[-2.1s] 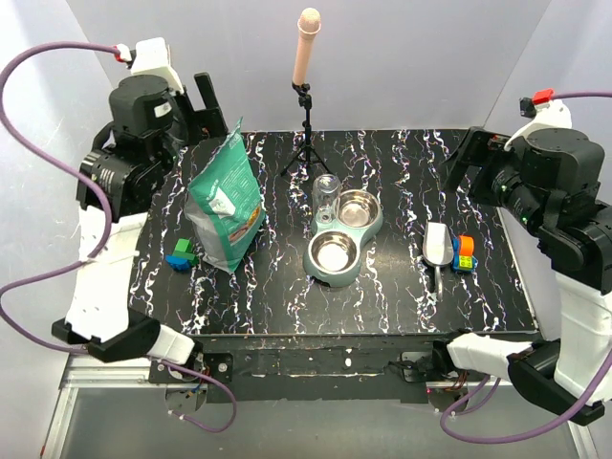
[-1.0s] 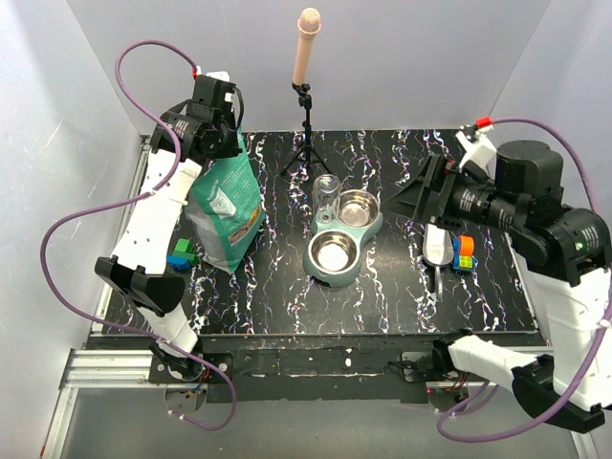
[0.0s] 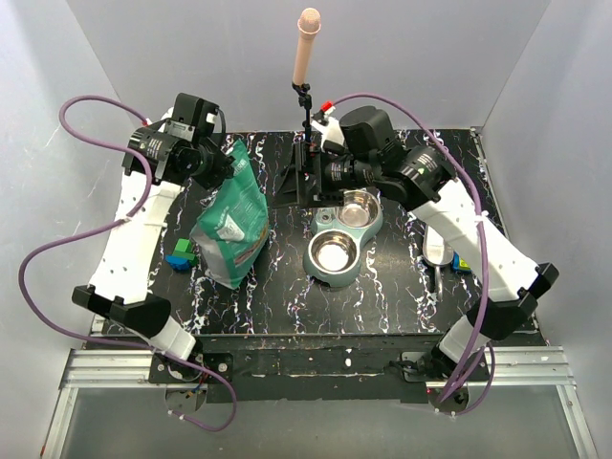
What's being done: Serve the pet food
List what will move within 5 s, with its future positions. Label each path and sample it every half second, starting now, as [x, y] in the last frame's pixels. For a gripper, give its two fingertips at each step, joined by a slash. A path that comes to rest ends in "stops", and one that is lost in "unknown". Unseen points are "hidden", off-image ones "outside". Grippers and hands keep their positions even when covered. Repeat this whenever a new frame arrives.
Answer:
green pet food bag: [232, 218] [239, 226] [241, 228] [241, 228] [239, 228] stops
robot's left gripper: [229, 175]/[230, 174] [236, 173]/[238, 172] [242, 171]/[244, 170] [246, 171]/[249, 170] [226, 165]/[251, 150] [234, 178]/[245, 173] [235, 177]/[242, 174] [213, 181]/[229, 173] [218, 195]/[230, 188] [223, 196]/[233, 191] [226, 195]/[233, 191]
robot's right gripper: [271, 203]/[298, 205] [249, 211]/[277, 211] [246, 189]/[264, 188] [252, 189]/[252, 189] [254, 192]/[254, 192] [248, 196]/[252, 197] [239, 198]/[240, 198] stops

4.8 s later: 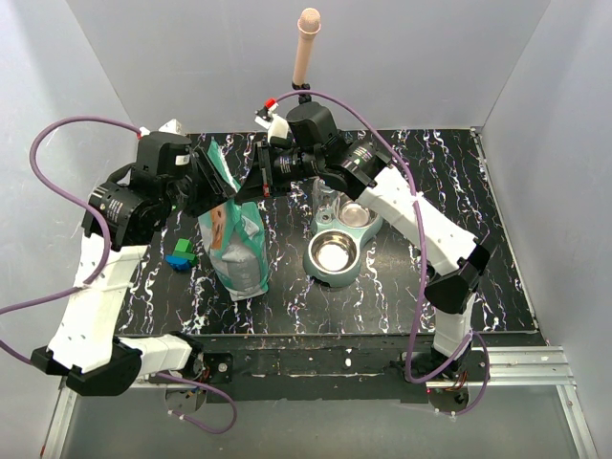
robot's left gripper: [222, 198]/[235, 191] [228, 193]/[230, 192] [226, 194]/[228, 193] [226, 194]/[228, 193] [218, 196]/[233, 188] [216, 190]/[234, 180] [225, 181]/[230, 178] stops
robot's right gripper: [235, 200]/[235, 200] [237, 198]/[237, 198] [238, 194]/[241, 194] [240, 190]/[243, 190] [240, 192]/[245, 192] [236, 196]/[241, 196] stops

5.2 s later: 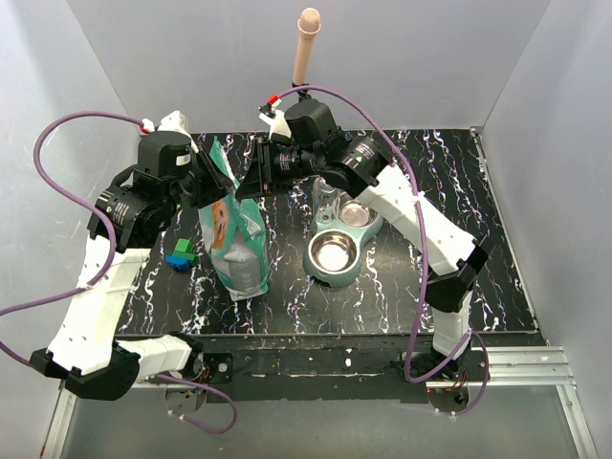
robot's left gripper: [227, 184]/[232, 181] [225, 186]/[232, 182] [210, 191]/[226, 183] [207, 198]/[214, 193] [209, 205]/[225, 194] [211, 202]/[224, 193] [224, 201]/[227, 199] [225, 206]/[227, 205] [227, 188]/[229, 188] stops
robot's right gripper: [235, 196]/[239, 196] [228, 200]/[230, 200] [224, 204]/[224, 204] [229, 202]/[229, 202] [230, 202]/[230, 202] [229, 202]/[229, 202] [235, 202]/[235, 202] [269, 197]/[269, 197] [251, 192]/[263, 188] [233, 195]/[243, 193] [234, 202]/[240, 201]

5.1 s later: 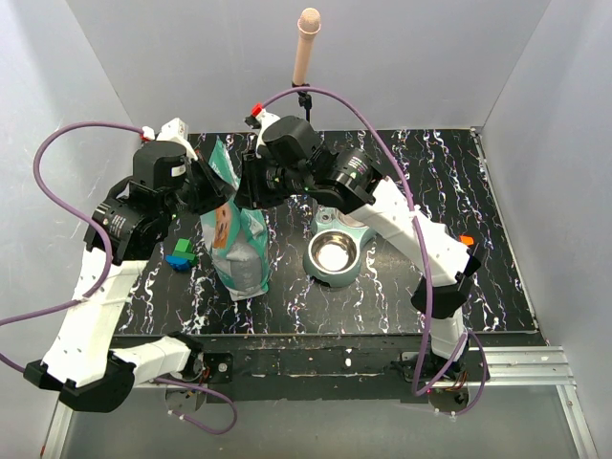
robot's left gripper: [232, 188]/[234, 187] [235, 189]/[236, 188] [226, 190]/[227, 189] [212, 198]/[229, 188] [223, 196]/[232, 190] [228, 197]/[234, 193] [233, 197]/[235, 195] [225, 208]/[227, 207] [225, 212]/[227, 211] [221, 212]/[223, 211] [220, 211]/[222, 211]
robot's right gripper: [234, 203]/[241, 202] [233, 210]/[239, 209] [234, 207]/[234, 207] [235, 203]/[235, 203] [233, 204]/[233, 204] [237, 203]/[237, 203] [242, 200]/[242, 200] [248, 197]/[248, 197] [239, 204]/[239, 204] [226, 215]/[233, 210] [226, 206]/[226, 206]

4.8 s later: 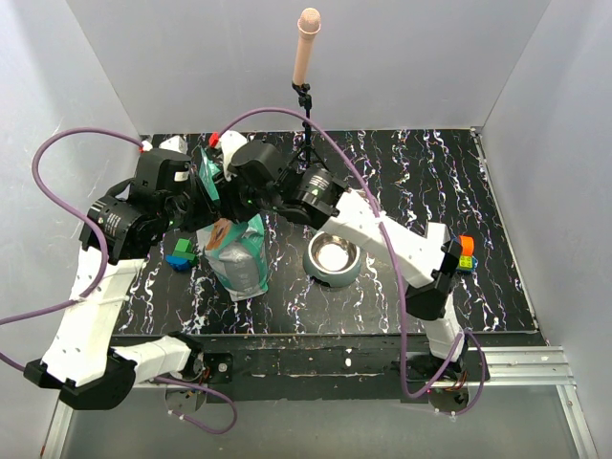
robot's left gripper: [220, 213]/[222, 212] [225, 206]/[227, 205] [218, 206]/[225, 201] [216, 207]/[230, 200] [217, 206]/[226, 201] [197, 204]/[202, 202] [196, 203]/[210, 196] [196, 191]/[213, 179] [213, 212]/[224, 203] [202, 176]/[204, 176] [212, 181]/[214, 181]
robot's right gripper: [221, 211]/[226, 207] [241, 198]/[241, 198] [235, 205]/[235, 205] [236, 206]/[236, 206] [240, 203]/[240, 203] [243, 202]/[243, 202] [248, 203]/[248, 203] [248, 206]/[248, 206] [249, 206]/[249, 206] [236, 198]/[236, 198] [250, 199]/[250, 199]

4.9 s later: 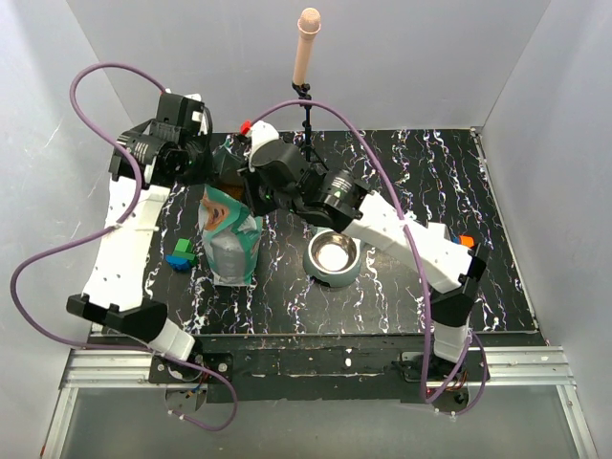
green pet food bag: [231, 218] [244, 224] [248, 224] [246, 224] [235, 220] [221, 213] [231, 221] [246, 233] [242, 230] [231, 223] [220, 216]
robot's left gripper: [208, 177]/[210, 177] [234, 184]/[235, 184] [246, 185]/[247, 185] [240, 183]/[250, 181] [225, 181]/[227, 181] [184, 151]/[187, 151] [257, 189]/[259, 189] [268, 217]/[270, 217] [264, 205]/[265, 205] [257, 198]/[259, 198] [238, 196]/[240, 195]
robot's right gripper: [243, 199]/[243, 199] [270, 190]/[288, 184] [285, 193]/[288, 192] [278, 194]/[278, 194] [269, 193]/[269, 193] [218, 181]/[218, 181] [290, 225]/[291, 225] [313, 247]/[326, 243] [316, 257]/[325, 258] [262, 261]/[271, 264] [220, 247]/[230, 250]

